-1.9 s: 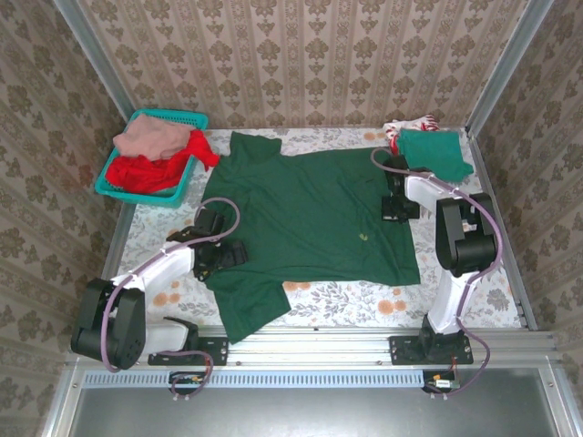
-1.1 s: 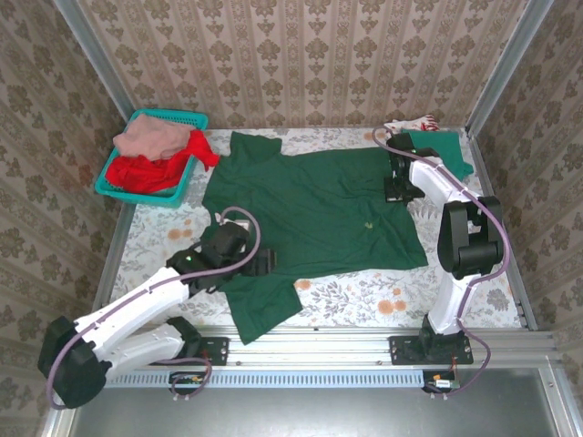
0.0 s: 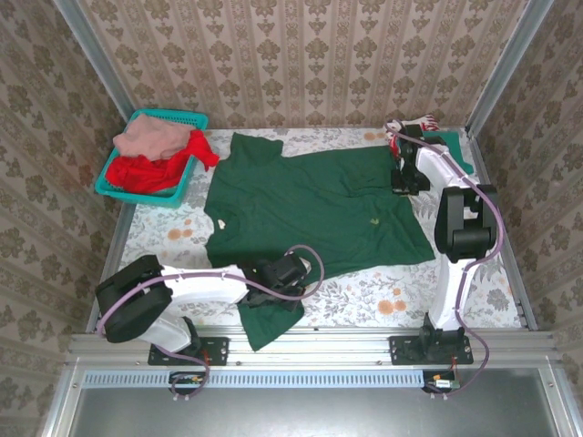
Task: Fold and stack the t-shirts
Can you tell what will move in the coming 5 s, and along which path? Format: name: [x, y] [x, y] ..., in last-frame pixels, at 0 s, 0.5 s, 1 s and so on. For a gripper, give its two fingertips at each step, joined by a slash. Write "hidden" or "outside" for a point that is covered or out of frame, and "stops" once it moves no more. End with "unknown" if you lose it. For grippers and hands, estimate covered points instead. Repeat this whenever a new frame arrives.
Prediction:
robot's left gripper: [295, 297]/[295, 297] [283, 303]/[283, 303] [278, 298]/[278, 298] [276, 299]/[276, 299] [276, 299]/[276, 299] [276, 299]/[276, 299] [276, 299]/[276, 299] [276, 299]/[276, 299] [276, 299]/[276, 299] [277, 299]/[277, 299] [272, 295]/[284, 303]
robot's right gripper: [405, 194]/[407, 194] [403, 203]/[412, 203] [397, 229]/[405, 229] [397, 208]/[410, 209] [393, 203]/[398, 203] [395, 202]/[404, 201] [399, 203]/[407, 203] [399, 204]/[402, 204] [403, 191]/[403, 191] [406, 173]/[406, 173] [400, 176]/[417, 177]

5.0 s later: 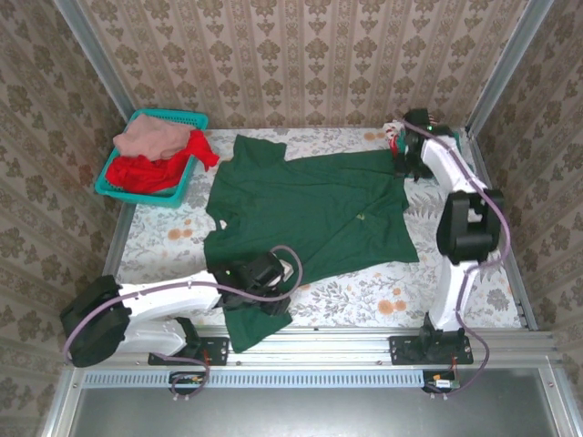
dark green t-shirt: [296, 224] [296, 225] [296, 224] [295, 223] [294, 222] [294, 222] [294, 222] [295, 220] [295, 218] [297, 214] [298, 211]
robot's left gripper: [272, 296]/[284, 303] [251, 210]/[275, 210] [247, 169]/[266, 164] [243, 165]/[267, 157] [213, 218]/[242, 210] [214, 307]/[230, 303] [222, 329]/[235, 325] [233, 325]/[233, 325] [219, 302]/[219, 302] [218, 276]/[218, 276] [206, 272]/[206, 272]
robot's right gripper: [401, 175]/[418, 175] [377, 244]/[393, 246] [377, 261]/[395, 264] [374, 253]/[392, 255] [393, 271]/[417, 280] [400, 259]/[422, 271] [400, 259]/[421, 270] [401, 261]/[417, 269] [401, 263]/[415, 271] [396, 269]/[409, 276] [409, 266]/[410, 266]

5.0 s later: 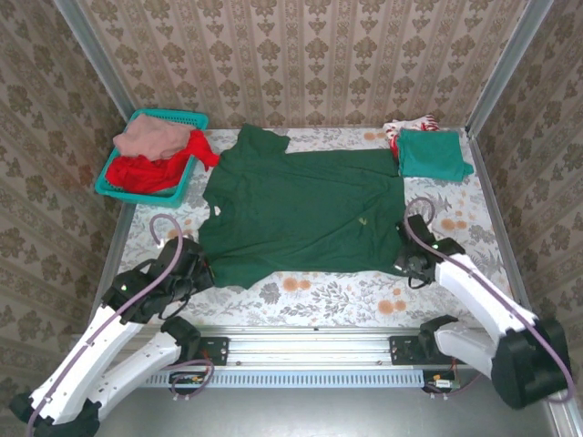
dark green t-shirt: [298, 211] [298, 211] [298, 211] [298, 211] [299, 205] [302, 195] stops
robot's left gripper: [206, 272]/[206, 272] [207, 270]/[207, 270] [206, 269]/[206, 269] [207, 268]/[207, 268] [206, 262]/[207, 262] [213, 204]/[213, 204] [225, 181]/[225, 181] [219, 190]/[219, 190] [196, 228]/[196, 228] [213, 204]/[213, 204] [219, 192]/[223, 192]
robot's right gripper: [410, 265]/[410, 265] [400, 270]/[414, 277] [399, 267]/[412, 275] [407, 269]/[407, 269] [419, 251]/[420, 251] [423, 211]/[423, 211] [406, 191]/[406, 191] [408, 199]/[409, 200] [420, 228]/[420, 228] [407, 211]/[408, 212] [403, 206]/[408, 208]

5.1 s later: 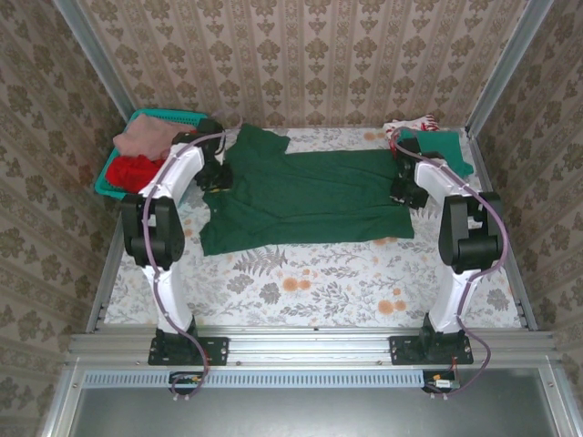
robot's left gripper: [218, 189]/[225, 188] [217, 199]/[235, 198] [226, 218]/[243, 216] [228, 219]/[246, 217] [240, 230]/[258, 226] [256, 226]/[256, 226] [268, 184]/[268, 184] [250, 186]/[278, 187] [220, 249]/[250, 242] [212, 236]/[240, 226] [201, 253]/[230, 243]
robot's right gripper: [403, 203]/[410, 205] [372, 209]/[384, 212] [373, 197]/[387, 199] [383, 200]/[406, 204] [369, 218]/[393, 221] [368, 220]/[391, 224] [368, 220]/[391, 224] [367, 219]/[391, 222] [356, 228]/[379, 230] [365, 245]/[390, 248] [349, 234]/[372, 236]

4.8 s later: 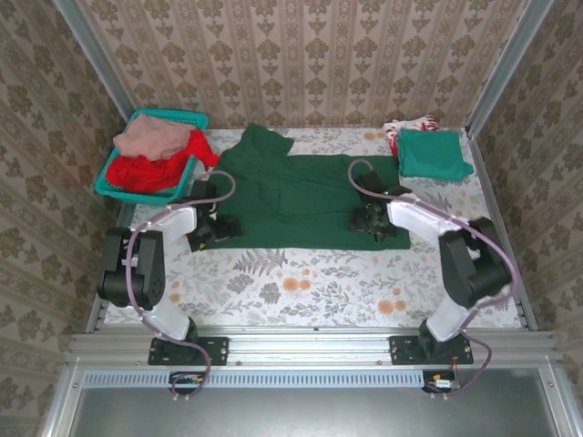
dark green t-shirt: [302, 197] [292, 217] [293, 221] [294, 225] [294, 225] [294, 224] [294, 224] [294, 222] [294, 222] [295, 231] [297, 233]
robot's left gripper: [205, 245]/[234, 236] [197, 276]/[226, 262] [189, 213]/[220, 201] [230, 143]/[254, 139] [236, 152]/[251, 146] [242, 152]/[242, 151] [235, 154]/[241, 151] [244, 156]/[244, 156] [224, 145]/[224, 145] [214, 181]/[215, 181] [202, 200]/[202, 200]
robot's right gripper: [357, 228]/[382, 231] [349, 253]/[373, 254] [357, 218]/[384, 221] [376, 183]/[398, 186] [379, 186]/[398, 190] [379, 183]/[396, 188] [385, 183]/[391, 185] [379, 178]/[379, 178] [392, 177]/[393, 178] [395, 181]/[396, 181] [397, 184]/[398, 184]

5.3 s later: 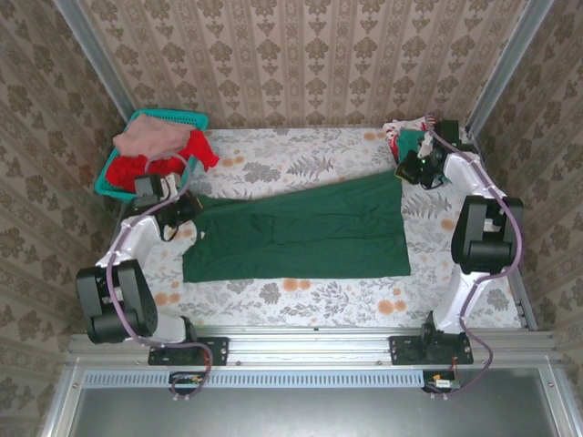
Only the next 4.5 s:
robot's left gripper: [197, 206]/[198, 206] [197, 180]/[197, 180] [202, 181]/[202, 181] [202, 179]/[202, 179] [202, 180]/[202, 180] [202, 180]/[203, 180] [203, 179]/[203, 179] [203, 180]/[203, 180] [203, 180]/[204, 180] [203, 172]/[203, 172]
robot's right gripper: [398, 175]/[398, 175] [398, 164]/[401, 166] [368, 177]/[377, 179] [371, 180]/[381, 181] [371, 179]/[377, 180] [374, 176]/[374, 177] [376, 162]/[381, 162] [368, 179]/[380, 180] [369, 176]/[378, 177] [374, 172]/[374, 172]

